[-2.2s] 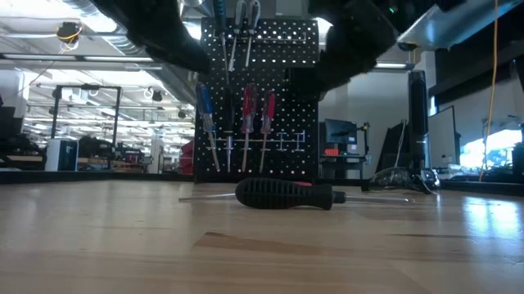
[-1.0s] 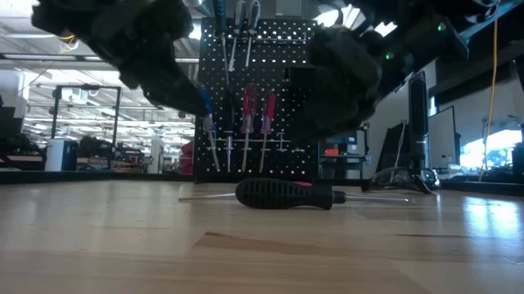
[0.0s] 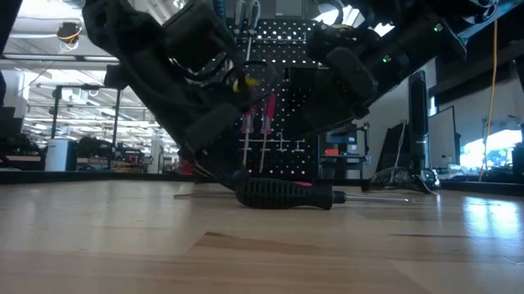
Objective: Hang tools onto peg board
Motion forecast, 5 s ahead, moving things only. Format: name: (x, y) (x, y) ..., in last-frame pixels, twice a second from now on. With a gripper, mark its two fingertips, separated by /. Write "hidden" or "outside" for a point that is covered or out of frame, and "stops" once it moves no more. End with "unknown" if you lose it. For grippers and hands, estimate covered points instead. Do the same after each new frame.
thin red T-handle hex key: (227, 192) (228, 191) (231, 134) (235, 63) (251, 20) hidden hidden hidden hidden hidden hidden
robot's left gripper: (244, 196)/(250, 198) (242, 202)/(242, 203) (244, 158)/(244, 158) (250, 62)/(250, 62) outside outside outside outside outside outside outside
robot's right gripper: (285, 134)/(292, 138) (286, 134)/(292, 138) (284, 90)/(289, 97) (298, 24)/(302, 42) outside/(304, 13) outside outside outside outside outside outside

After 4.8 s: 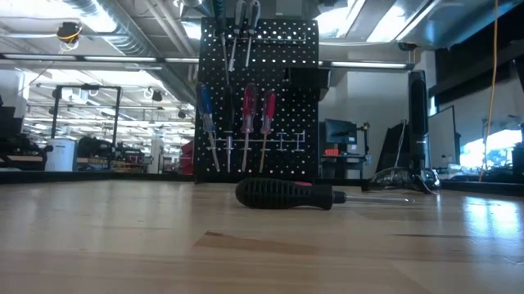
thin red T-handle hex key: hidden hidden hidden (298, 30) (296, 38) (293, 44) (293, 45) (296, 42) (293, 47) (296, 49) (297, 49)
robot's left gripper: outside outside (192, 38)/(193, 35) (199, 35)/(200, 33) (207, 28)/(209, 26) (207, 28)/(209, 26) (207, 27)/(209, 25) (208, 28)/(210, 25) (218, 40)/(220, 39) stops
robot's right gripper: outside outside outside (305, 16)/(306, 17) (303, 25)/(304, 26) (297, 34)/(298, 35) (298, 36)/(299, 37) (303, 31)/(305, 33) (297, 38)/(298, 39) (297, 35)/(301, 40) (323, 11)/(328, 18)

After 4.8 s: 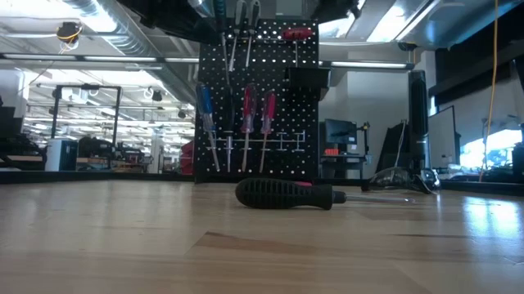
thick red T-handle hex key: (298, 188) (298, 188) (298, 188) (298, 188) (298, 188) (298, 188) (299, 188) (300, 187) (300, 116) (300, 26) (297, 22)
robot's left gripper: (219, 41)/(220, 40) (219, 42)/(220, 41) (202, 65)/(203, 64) (189, 84)/(190, 83) stops
robot's right gripper: (310, 20)/(315, 25) outside/(334, 10) (327, 42)/(328, 52) (314, 136)/(323, 138) (303, 180)/(314, 180) (303, 191)/(313, 191) (309, 199)/(310, 199) (311, 193)/(311, 193) (316, 132)/(316, 132) (306, 29)/(306, 29) (302, 24)/(302, 24)

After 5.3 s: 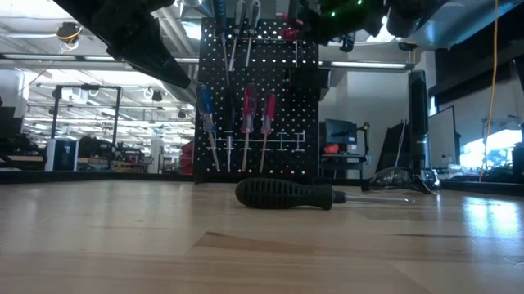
thick red T-handle hex key: (295, 33) (297, 46) stops
black ribbed screwdriver: (318, 195) (318, 195) (318, 195) (318, 195) (318, 195) (318, 195) (318, 195) (318, 195) (317, 195) (313, 187) (301, 124)
robot's left gripper: (189, 85)/(190, 83) (189, 85)/(190, 83) (189, 85)/(190, 83) (189, 85)/(190, 83) (188, 85)/(190, 83) (188, 86)/(189, 83) (187, 88)/(186, 84) (191, 79)/(185, 72) (191, 79)/(186, 72) (191, 80)/(185, 73) (204, 32)/(198, 21)
robot's right gripper: (298, 35)/(299, 36) (300, 45)/(300, 45) (298, 46)/(298, 46) (294, 48)/(296, 49) (295, 43)/(304, 46) (297, 17)/(306, 19) (286, 38)/(290, 46) (320, 132)/(312, 140) (356, 189)/(344, 192) (339, 210)/(335, 209) (324, 146)/(323, 146)

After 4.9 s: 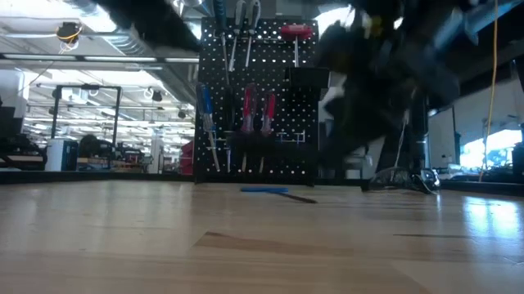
black ribbed screwdriver: (303, 154) (292, 8) hidden hidden hidden hidden hidden hidden hidden hidden hidden
robot's left gripper: (201, 52)/(196, 43) outside outside outside outside outside outside outside outside outside outside
robot's right gripper: (326, 170)/(325, 170) (295, 24)/(295, 25) outside outside outside outside outside outside outside outside outside

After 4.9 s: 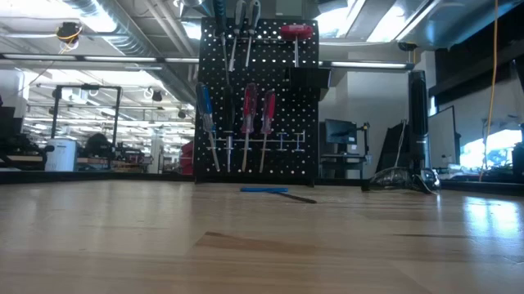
black ribbed screwdriver: hidden hidden hidden hidden (264, 8) (263, 13) (264, 19) (266, 24) (266, 31) stops
robot's left gripper: outside outside outside outside (159, 42)/(157, 35) (161, 40)/(159, 32) stops
robot's right gripper: outside outside outside outside (260, 13)/(261, 13) (261, 29)/(261, 30) (262, 39)/(262, 39) (266, 45)/(267, 46) (265, 50)/(266, 51) (264, 53)/(266, 54) (261, 46)/(270, 49)

